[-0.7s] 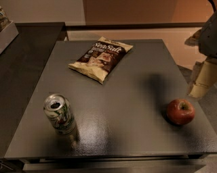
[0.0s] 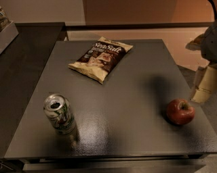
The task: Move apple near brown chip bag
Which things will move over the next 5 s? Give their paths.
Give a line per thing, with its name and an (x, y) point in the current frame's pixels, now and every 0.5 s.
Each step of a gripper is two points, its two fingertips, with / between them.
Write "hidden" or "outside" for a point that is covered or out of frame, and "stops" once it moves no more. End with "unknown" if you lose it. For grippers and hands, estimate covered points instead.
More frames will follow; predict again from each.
red apple: (180, 112) (180, 112) (180, 112) (180, 112) (180, 112) (180, 112) (179, 109) (178, 105) (170, 94) (159, 81) (145, 71)
robot gripper: (196, 103)/(187, 47) (193, 114)/(184, 57) (190, 125)/(180, 67) (188, 132)/(180, 75) (186, 137)/(179, 80) (184, 136)/(178, 88) (180, 130)/(176, 90) (176, 120)/(174, 90) (167, 107)/(167, 81) (156, 94)/(156, 69) (142, 82)/(144, 60)

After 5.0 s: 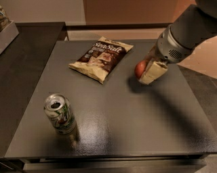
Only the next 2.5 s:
red apple: (145, 71) (135, 67) (124, 64) (120, 65) (118, 67) (118, 67)
robot gripper: (142, 82)/(144, 60) (131, 78)/(134, 57) (120, 73)/(123, 54) (116, 74)/(120, 55) (115, 76)/(118, 56) (114, 81)/(119, 51)

